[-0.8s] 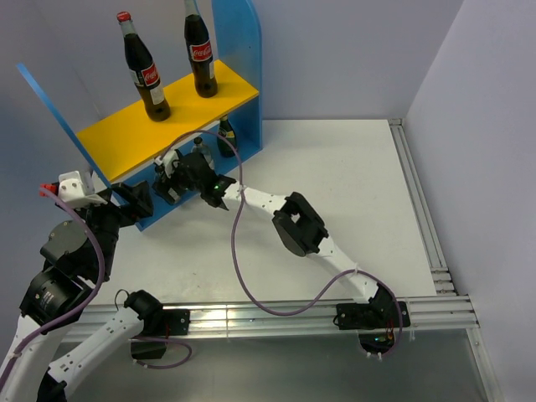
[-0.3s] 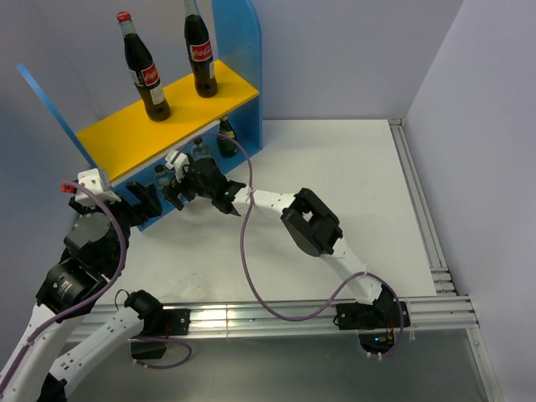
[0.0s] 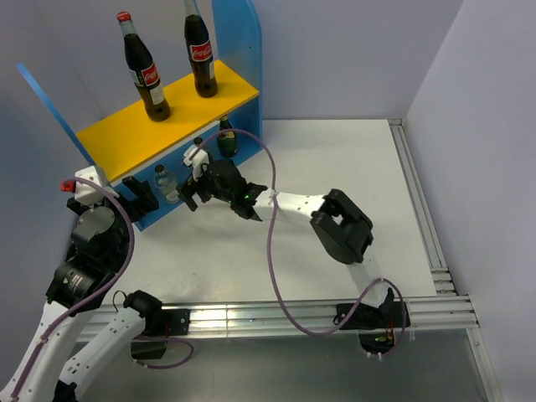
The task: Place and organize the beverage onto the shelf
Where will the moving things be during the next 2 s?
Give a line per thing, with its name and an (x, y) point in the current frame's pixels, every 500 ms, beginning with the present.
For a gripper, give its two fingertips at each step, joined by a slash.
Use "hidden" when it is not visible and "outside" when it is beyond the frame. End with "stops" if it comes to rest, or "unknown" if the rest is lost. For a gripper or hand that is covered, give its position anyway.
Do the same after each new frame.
robot's left gripper: (111, 194)/(146, 181) (115, 194)/(149, 181) (115, 201)/(148, 189) (120, 202)/(152, 192) (120, 201)/(153, 192)
robot's right gripper: (179, 195)/(197, 174) (246, 178)/(276, 168) (331, 177)/(364, 178) (382, 192)/(418, 198) (400, 198)/(437, 206)

